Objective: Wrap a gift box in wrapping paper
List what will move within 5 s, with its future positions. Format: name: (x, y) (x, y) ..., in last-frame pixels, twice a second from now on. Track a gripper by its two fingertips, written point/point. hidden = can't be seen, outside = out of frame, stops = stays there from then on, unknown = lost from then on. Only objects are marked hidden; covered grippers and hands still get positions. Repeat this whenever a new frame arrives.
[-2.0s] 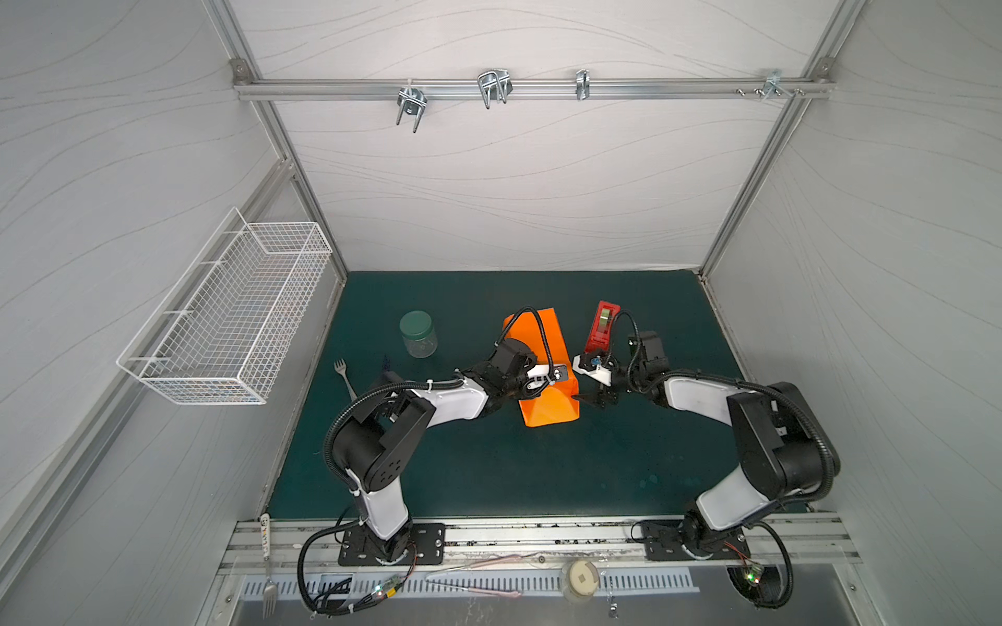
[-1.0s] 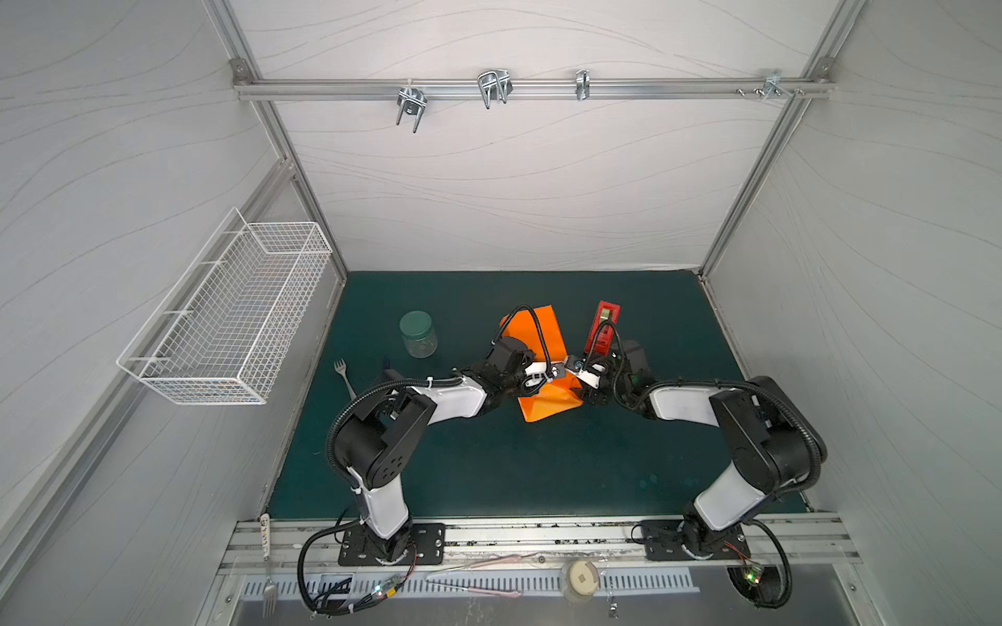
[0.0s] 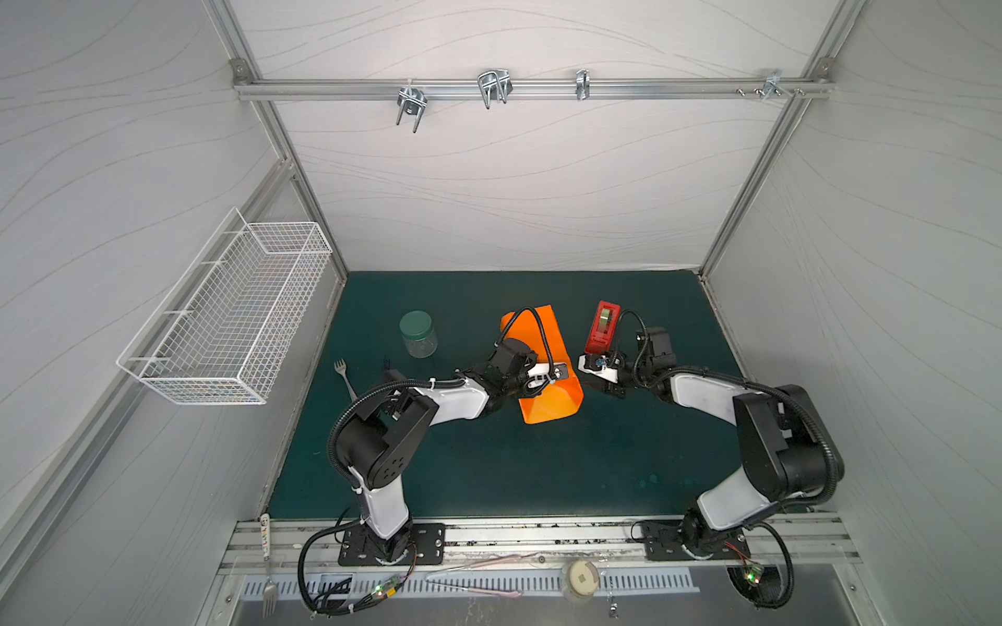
right gripper: (590, 382)/(592, 390) (595, 383)/(597, 391) (595, 380)/(597, 387) (587, 380)/(588, 387) (579, 380)/(581, 388) (575, 379)/(576, 388) (570, 380)/(571, 390) (576, 382)/(578, 391) stops

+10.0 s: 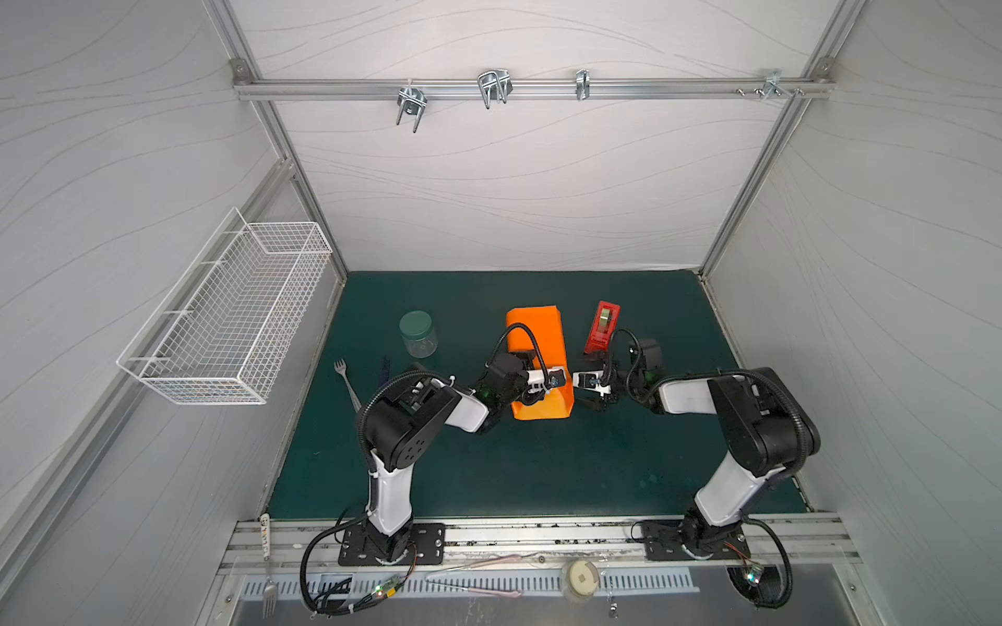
right gripper: (575, 393)/(576, 402) (568, 395)/(570, 405) (565, 389)/(566, 398) (562, 381)/(562, 391) (559, 379)/(559, 388) (557, 377)/(557, 387) (557, 377)/(557, 387) (559, 377)/(559, 387) (562, 377)/(562, 387) (570, 380)/(571, 389) (574, 391)/(575, 400)

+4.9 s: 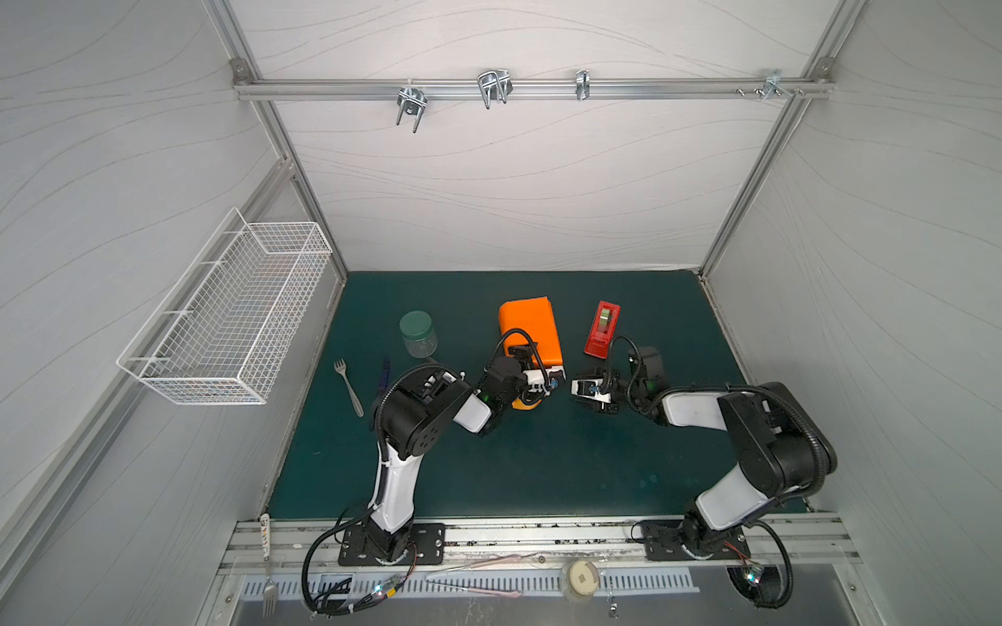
right gripper: (576, 391)/(578, 401) (565, 389)/(566, 399) (553, 387)/(554, 397) (547, 387)/(547, 396) (546, 385)/(547, 393) (546, 383)/(548, 391) (546, 383)/(549, 390) (545, 387)/(548, 394) (544, 392)/(547, 400) (550, 400)/(553, 409) (561, 390)/(562, 399)

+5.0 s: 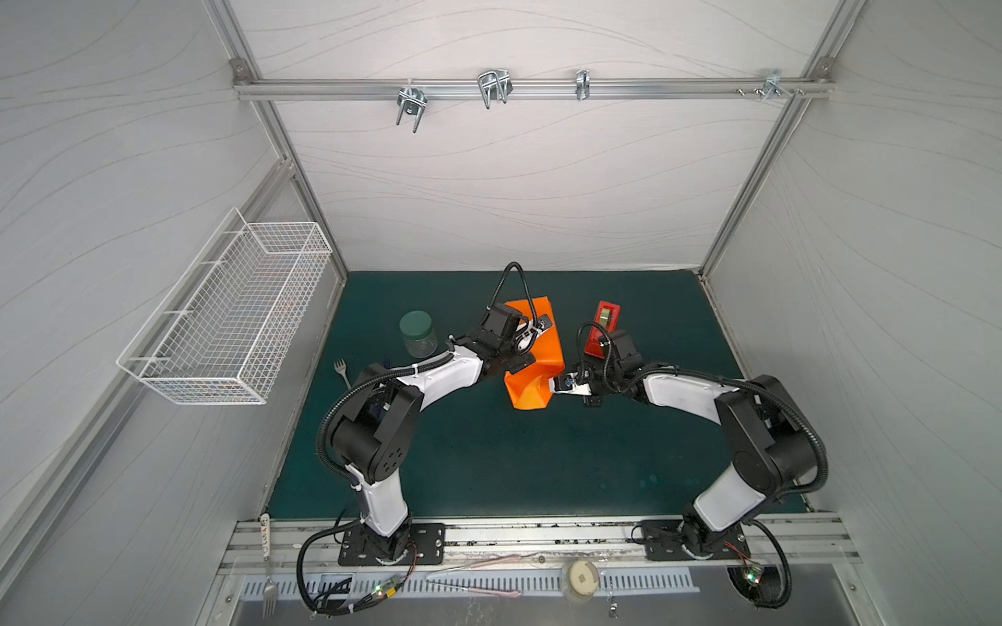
left gripper: (535, 354)/(532, 362) (537, 352)/(534, 360) (537, 352)/(534, 360) (537, 352)/(534, 360) (537, 352)/(534, 360) (537, 352)/(534, 360) (537, 352)/(534, 360) (537, 352)/(534, 360) (522, 358)/(519, 367) (507, 365)/(504, 374) (510, 377)/(505, 386)
right gripper: (561, 390)/(562, 399) (548, 396)/(549, 405) (543, 387)/(545, 396) (537, 383)/(539, 393) (540, 393)/(542, 402) (541, 397)/(543, 406) (541, 401)/(544, 411) (542, 405)/(545, 415) (549, 388)/(551, 397) (556, 371)/(557, 379) (547, 368)/(548, 375)

